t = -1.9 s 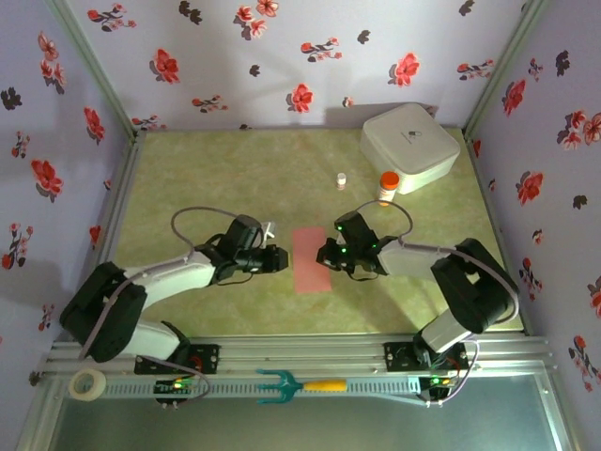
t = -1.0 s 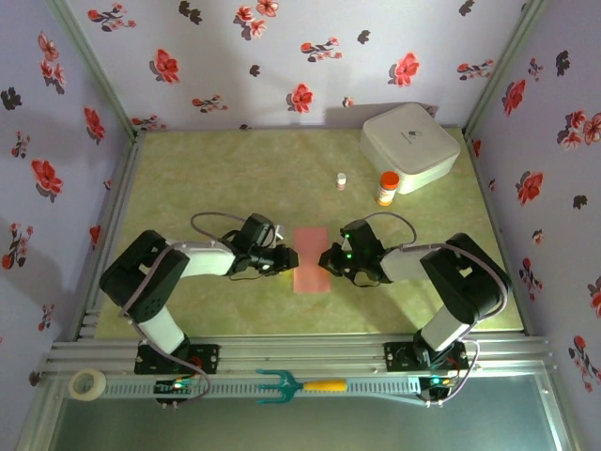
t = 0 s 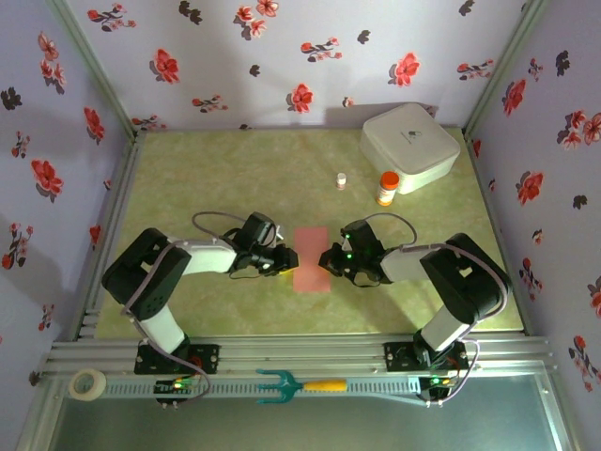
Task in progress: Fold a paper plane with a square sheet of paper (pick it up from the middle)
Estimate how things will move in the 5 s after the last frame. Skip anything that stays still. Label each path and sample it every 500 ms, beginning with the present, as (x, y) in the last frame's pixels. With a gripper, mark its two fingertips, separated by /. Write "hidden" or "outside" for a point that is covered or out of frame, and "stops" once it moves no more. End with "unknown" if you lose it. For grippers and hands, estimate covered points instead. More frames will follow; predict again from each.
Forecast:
pink sheet of paper: (312, 259) (312, 258) (312, 257) (311, 255) (310, 255) (310, 255) (309, 255) (308, 256) (304, 260) (301, 263) (300, 266)
robot's left gripper: (294, 267)/(299, 265) (298, 264)/(300, 263) (299, 262)/(299, 262) (299, 259)/(299, 259) (299, 259)/(299, 259) (299, 259)/(299, 259) (299, 259)/(299, 259) (292, 258)/(298, 255) (274, 245)/(279, 243) (293, 241)/(295, 240) (301, 256)/(302, 256)
robot's right gripper: (320, 264)/(320, 264) (320, 264)/(320, 264) (318, 259)/(326, 264) (305, 280)/(318, 272) (298, 287)/(310, 272) (300, 284)/(308, 274) (304, 280)/(306, 278) (304, 279)/(305, 278) (300, 286)/(301, 286) (292, 292)/(292, 291) (293, 287)/(293, 287)

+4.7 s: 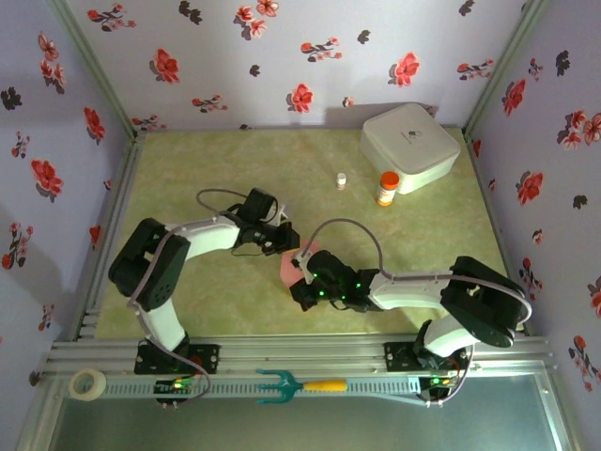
robot's left gripper: (300, 247)/(301, 247) (302, 256)/(302, 256) (302, 256)/(302, 255) (302, 255)/(302, 255) (302, 255)/(302, 255) (302, 255)/(302, 255) (302, 255)/(302, 255) (297, 248)/(302, 246) (287, 256)/(288, 256) (300, 267)/(300, 267) (300, 271)/(300, 271)
robot's right gripper: (292, 289)/(292, 289) (296, 284)/(297, 284) (307, 282)/(308, 282) (308, 279)/(308, 279) stops

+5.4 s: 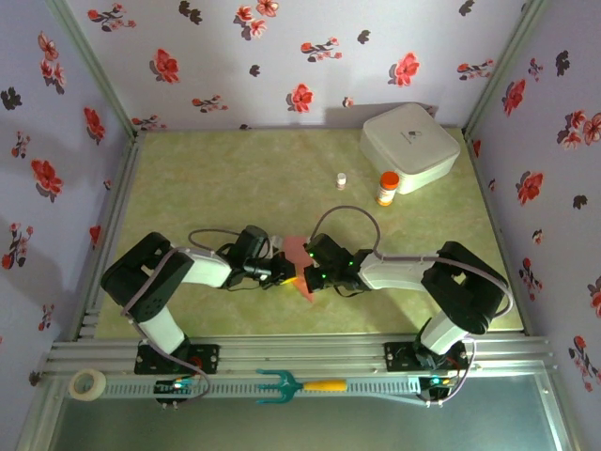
robot's right gripper: (310, 277)/(310, 277) (306, 268)/(318, 267) (296, 285)/(296, 285) (295, 290)/(296, 290) (297, 292)/(297, 292) (302, 296)/(303, 296) (310, 298)/(311, 298) (299, 285)/(300, 285) (305, 289)/(305, 289) stops

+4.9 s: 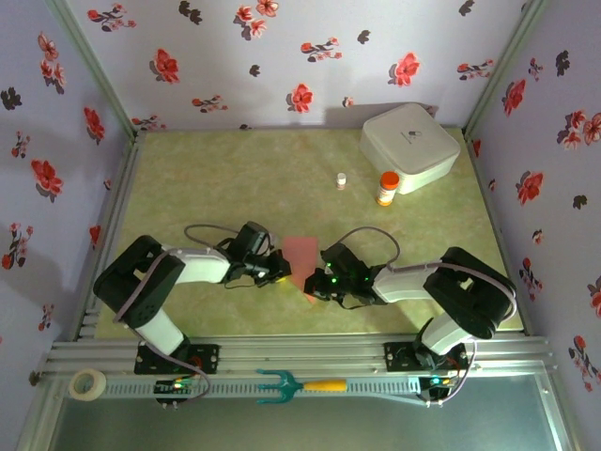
robot's left gripper: (291, 273)/(291, 273) (280, 265)/(281, 264) (288, 260)/(288, 260) (294, 273)/(294, 273) (293, 273)/(294, 272) (293, 272)/(293, 272) (290, 272)/(290, 272) (290, 272)/(291, 272) (290, 272)/(291, 272) (290, 268)/(290, 267) (286, 261)/(291, 260)
robot's right gripper: (306, 290)/(306, 290) (306, 290)/(306, 290) (304, 290)/(304, 290) (305, 290)/(306, 290) (297, 286)/(297, 286) (315, 300)/(316, 300) (323, 293)/(325, 293) (301, 290)/(302, 290) (313, 301)/(314, 302) (320, 277)/(327, 279) (311, 267)/(320, 269)

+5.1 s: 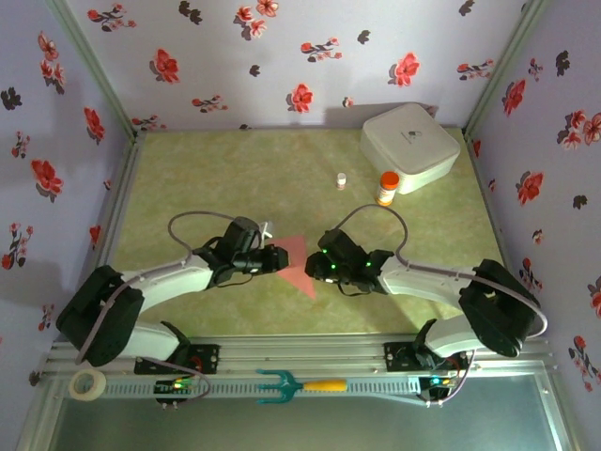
robot's left gripper: (284, 261)/(289, 260) (265, 254)/(275, 251) (264, 257)/(274, 252) (266, 257)/(275, 251) (267, 259)/(276, 252) (269, 258)/(279, 251) (271, 260)/(281, 252) (272, 256)/(282, 247) (276, 255)/(285, 247) (284, 250)/(287, 246) (280, 245)/(280, 245)
robot's right gripper: (310, 267)/(319, 269) (300, 267)/(312, 269) (302, 265)/(313, 267) (299, 268)/(307, 270) (308, 273)/(309, 274) (306, 269)/(308, 269) (307, 267)/(310, 268) (310, 265)/(311, 265) (311, 264)/(312, 264) (311, 263)/(312, 263) (319, 257)/(329, 259)

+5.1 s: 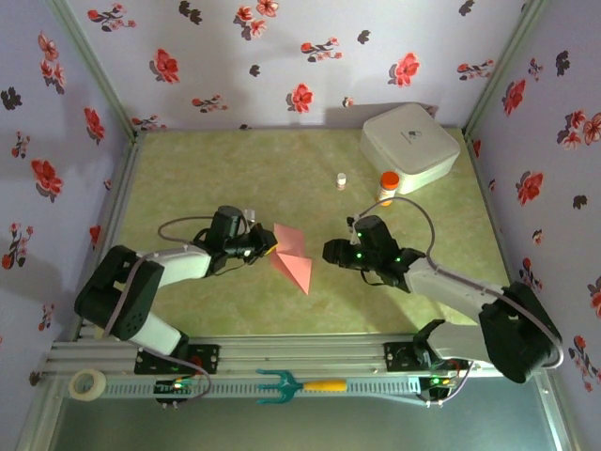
robot's right gripper: (325, 250)/(335, 252) (337, 242)/(349, 243) (331, 260)/(343, 258) (305, 283)/(317, 273) (294, 274)/(306, 264) (298, 271)/(304, 265) (305, 271)/(307, 269) stops

